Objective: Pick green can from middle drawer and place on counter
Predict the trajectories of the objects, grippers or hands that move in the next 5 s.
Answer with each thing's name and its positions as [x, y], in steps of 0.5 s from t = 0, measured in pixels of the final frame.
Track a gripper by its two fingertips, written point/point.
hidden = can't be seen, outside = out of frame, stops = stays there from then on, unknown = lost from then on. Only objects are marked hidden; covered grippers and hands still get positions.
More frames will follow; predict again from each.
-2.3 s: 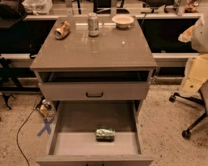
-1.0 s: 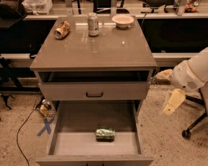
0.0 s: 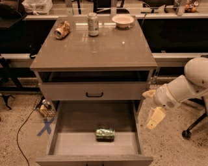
green can: [105, 134] [105, 134] [105, 134] [105, 134] [105, 134] [105, 134] [105, 133] [108, 129] [118, 119] [125, 113] [125, 113]
robot gripper with yellow fingers: [143, 95]/[148, 128] [133, 106]/[134, 139] [124, 113]/[124, 144] [116, 116]/[111, 145] [111, 118]/[104, 146] [108, 121]/[101, 146] [107, 125]/[101, 143] [110, 124]/[106, 137] [120, 114]/[116, 127] [126, 108]/[123, 121] [126, 108]/[124, 121]

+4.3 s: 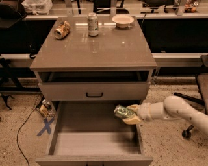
green can: [124, 113] [125, 113] [133, 111] [146, 108] [152, 107] [151, 101] [144, 79] [133, 67] [131, 68] [126, 59] [120, 51]
robot gripper with yellow fingers: [126, 108]/[123, 121] [126, 108]/[123, 121] [135, 105]/[133, 120] [147, 100]/[146, 119] [153, 99]/[152, 120] [152, 92]/[150, 114] [144, 70]/[142, 93] [133, 58]/[131, 79] [132, 59]/[129, 80] [128, 51]/[124, 70] [123, 43]/[119, 61]

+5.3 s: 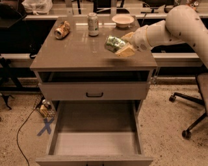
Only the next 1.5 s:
green can: [116, 45] [114, 44] [111, 43] [109, 46]
robot gripper with yellow fingers: [121, 38]/[116, 54] [119, 38]/[113, 53] [116, 37]/[110, 52] [116, 33]/[108, 56]

